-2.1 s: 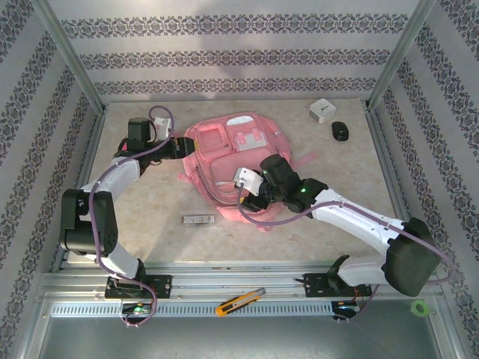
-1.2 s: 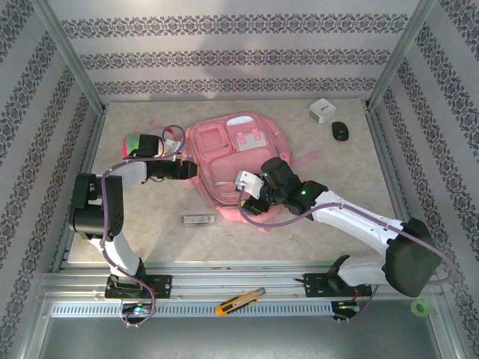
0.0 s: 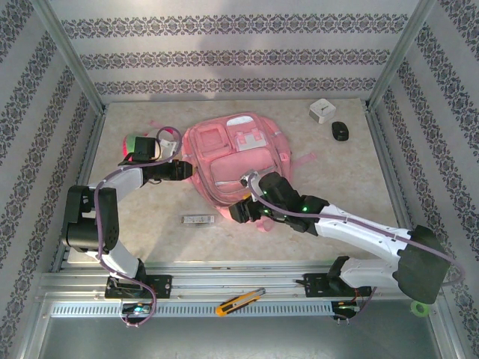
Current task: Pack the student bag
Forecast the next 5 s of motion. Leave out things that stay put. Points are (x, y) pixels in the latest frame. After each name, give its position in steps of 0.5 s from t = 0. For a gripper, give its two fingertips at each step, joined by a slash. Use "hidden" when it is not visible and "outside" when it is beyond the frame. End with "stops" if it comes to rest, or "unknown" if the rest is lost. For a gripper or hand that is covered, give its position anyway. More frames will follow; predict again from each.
robot's left gripper: (189, 170)/(194, 171) (187, 159)/(194, 170) (192, 173)/(191, 187) (194, 169)/(194, 180) (196, 175)/(196, 176) (191, 176)/(191, 176) (194, 175)/(197, 180) (192, 180)/(192, 181) (199, 186)/(199, 187) (179, 167)/(190, 174) (181, 170)/(189, 181)
robot's right gripper: (230, 207)/(244, 199) (237, 209)/(251, 201) (238, 209)/(252, 201) (239, 209)/(253, 203) (240, 210)/(253, 203) (235, 213)/(250, 211) (234, 211)/(248, 212) (236, 207)/(248, 210) (235, 203)/(243, 206) stops

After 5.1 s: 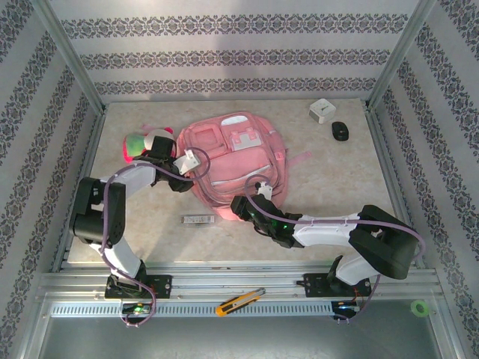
pink backpack: (234, 165) (234, 165) (233, 165) (232, 163) (227, 158) (227, 157) (226, 157) (226, 158) (226, 157) stops
robot's left gripper: (183, 172)/(191, 183) (190, 177)/(190, 178) (195, 183)/(195, 183) (207, 197)/(208, 197) (232, 203)/(236, 212) (218, 179)/(220, 197) (221, 191)/(221, 191) (227, 191)/(227, 191) (220, 183)/(220, 198) (219, 180)/(219, 198) (220, 171)/(221, 191)
robot's right gripper: (235, 200)/(243, 202) (235, 200)/(243, 202) (235, 198)/(242, 200) (235, 192)/(241, 195) (245, 178)/(252, 182) (255, 188)/(265, 188) (251, 196)/(260, 195) (239, 210)/(248, 208) (237, 202)/(246, 201) (240, 204)/(249, 204) (241, 204)/(249, 204)

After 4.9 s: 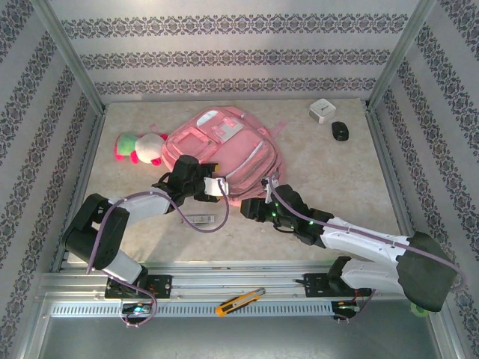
robot's left gripper: (219, 170)/(220, 190) (225, 173)/(225, 184) (226, 180)/(226, 180) (222, 181)/(222, 181) (225, 180)/(225, 180) (228, 180)/(228, 180) (228, 180)/(228, 180) (218, 176)/(218, 176) (230, 170)/(233, 186) (243, 165)/(244, 182) (241, 177)/(240, 190)
robot's right gripper: (241, 204)/(249, 204) (241, 206)/(250, 206) (244, 197)/(252, 199) (233, 184)/(241, 188) (237, 186)/(246, 190) (237, 183)/(245, 187) (238, 183)/(244, 185) (258, 183)/(258, 183) (253, 185)/(253, 185) stops

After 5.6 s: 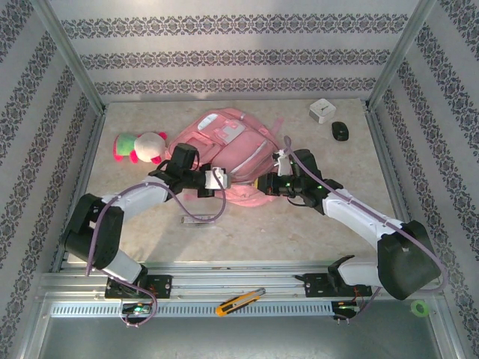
pink backpack: (226, 156) (225, 157) (224, 158) (223, 158) (223, 159) (223, 159) (222, 160) (222, 161) (221, 163) (219, 164) (217, 165)
robot's left gripper: (228, 183)/(228, 183) (222, 174)/(224, 192) (236, 183)/(237, 190) (237, 185)/(237, 185) (236, 184)/(237, 185) (238, 185)/(238, 186) (237, 184)/(238, 184) (237, 184)/(238, 184) (224, 184)/(225, 185) (213, 177)/(216, 194) (237, 190)/(237, 197)
robot's right gripper: (257, 183)/(257, 183) (250, 187)/(250, 187) (250, 187)/(250, 187) (247, 190)/(249, 189) (242, 193)/(248, 193) (242, 191)/(251, 189) (247, 190)/(254, 188) (247, 190)/(248, 190) (252, 189)/(252, 189) (249, 199)/(249, 199) (249, 198)/(249, 198)

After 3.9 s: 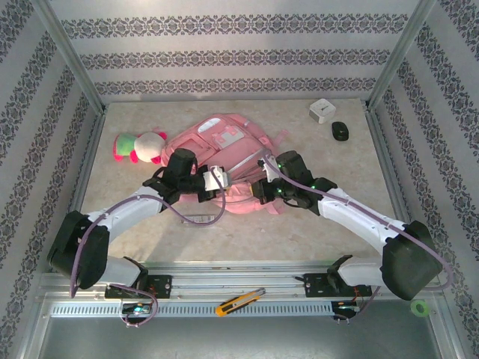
pink backpack: (222, 162) (219, 164) (217, 165) (216, 166) (216, 166) (217, 169) (221, 172) (225, 171) (225, 173) (221, 176) (220, 178)
slim clear case with barcode label: (198, 220) (198, 220) (198, 220) (198, 220) (198, 220) (197, 220) (192, 219) (188, 217) (186, 217) (185, 218) hidden
robot's left gripper: (228, 183)/(228, 184) (213, 180)/(215, 193) (236, 187)/(237, 202) (234, 192)/(234, 193) (235, 191)/(235, 192) (232, 189)/(232, 189) (214, 193)/(214, 194) (230, 186)/(230, 204) (235, 189)/(235, 190) (225, 197)/(225, 198) (225, 189)/(227, 209)
robot's right gripper: (253, 188)/(253, 188) (249, 196)/(249, 196) (248, 199)/(248, 199) (244, 198)/(245, 198) (239, 198)/(244, 196) (251, 190)/(251, 190) (255, 198)/(255, 198) (246, 202)/(246, 202) (256, 193)/(256, 193) (281, 175)/(281, 175) (250, 186)/(258, 183)

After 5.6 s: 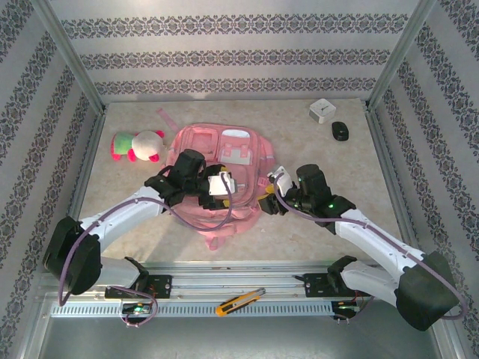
robot's left gripper: (228, 176)/(230, 200) (227, 189)/(227, 194) (225, 183)/(225, 183) (225, 182)/(225, 182) (225, 182)/(225, 182) (226, 188)/(226, 188) (230, 184)/(230, 184) (245, 179)/(245, 184) (242, 173)/(245, 193) (245, 187)/(245, 187) (235, 192)/(235, 193)
robot's right gripper: (258, 199)/(266, 190) (259, 204)/(266, 194) (251, 209)/(257, 199) (248, 198)/(248, 198) (259, 188)/(259, 188) (262, 171)/(262, 171) (263, 166)/(264, 166) (285, 167)/(298, 164) (269, 171)/(281, 167) (268, 166)/(278, 157) (257, 185)/(261, 170)

